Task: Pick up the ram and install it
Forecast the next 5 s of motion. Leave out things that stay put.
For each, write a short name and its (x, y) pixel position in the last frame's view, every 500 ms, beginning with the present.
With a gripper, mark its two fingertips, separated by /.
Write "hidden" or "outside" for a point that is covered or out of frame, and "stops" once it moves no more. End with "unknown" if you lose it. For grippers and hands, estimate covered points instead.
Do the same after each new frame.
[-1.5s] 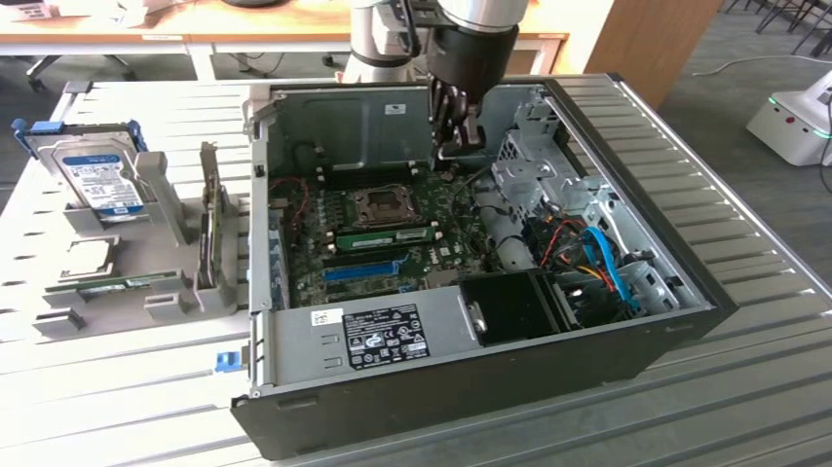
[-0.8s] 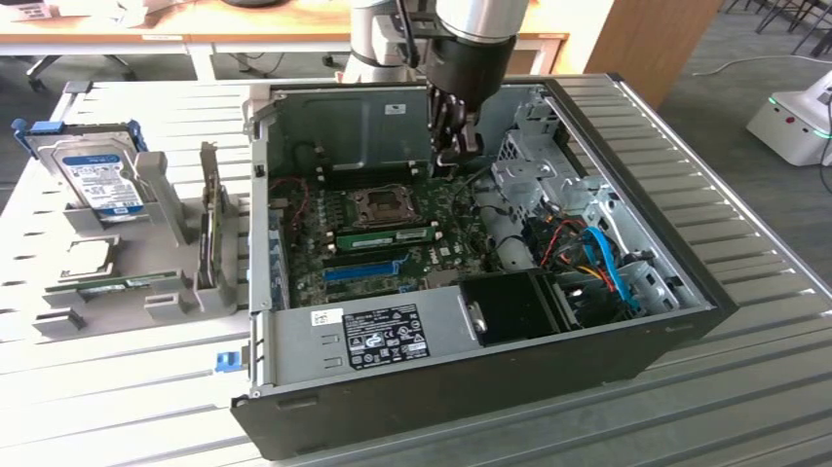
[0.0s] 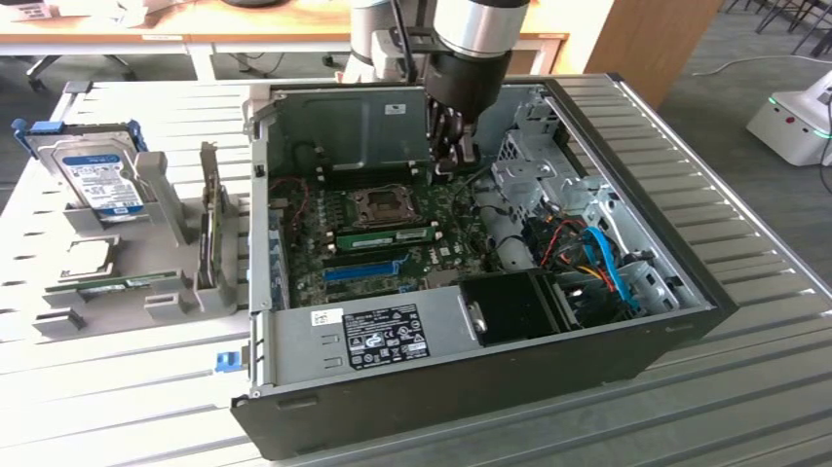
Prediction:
black robot gripper: (435, 174)/(433, 170) (434, 178)/(432, 174) (433, 183)/(431, 179) (433, 188)/(430, 184) (432, 193)/(429, 189) (431, 198)/(428, 194) (430, 202)/(428, 198) (429, 205)/(428, 201) (429, 209)/(428, 205) stops

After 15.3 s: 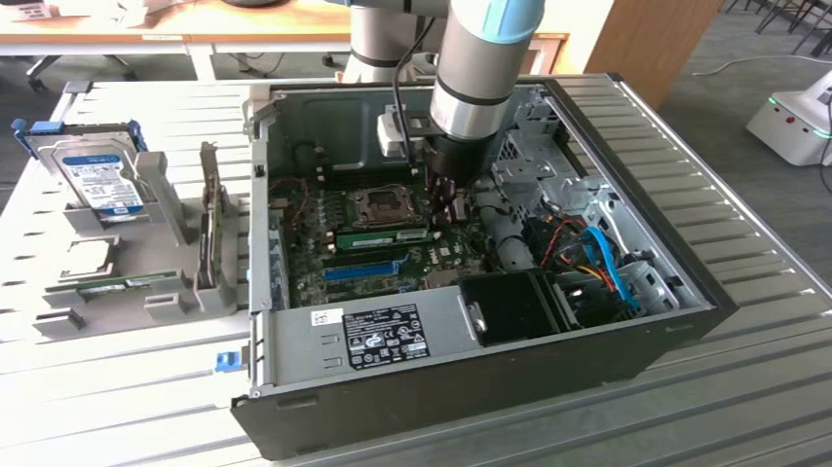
black robot gripper: (433, 231)/(432, 227) (433, 231)/(432, 227) (433, 231)/(432, 227) (433, 228)/(432, 224) (433, 224)/(432, 220) (434, 219)/(433, 215) (434, 218)/(433, 214) (433, 217)/(432, 213) (428, 217)/(427, 213) (417, 217)/(416, 213) (403, 217)/(402, 213)

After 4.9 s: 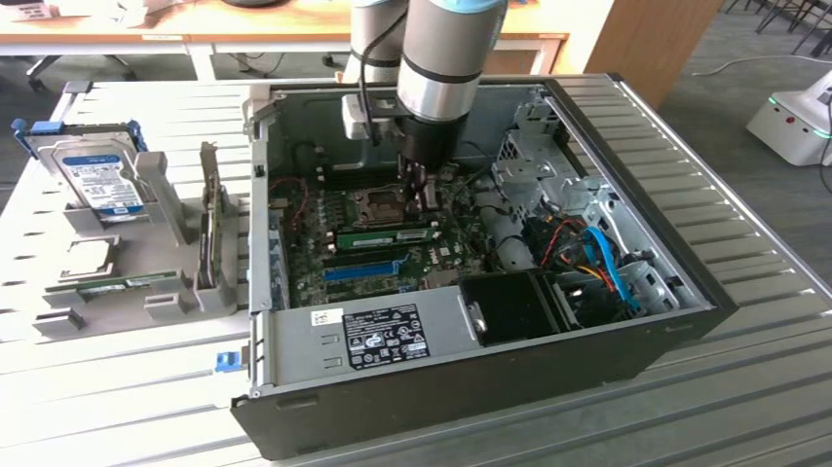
black robot gripper: (406, 217)/(404, 213) (395, 217)/(394, 214) (384, 218)/(383, 214) (374, 219)/(372, 215) (370, 219)/(369, 215) (367, 220)/(366, 216) (365, 221)/(364, 217) stops

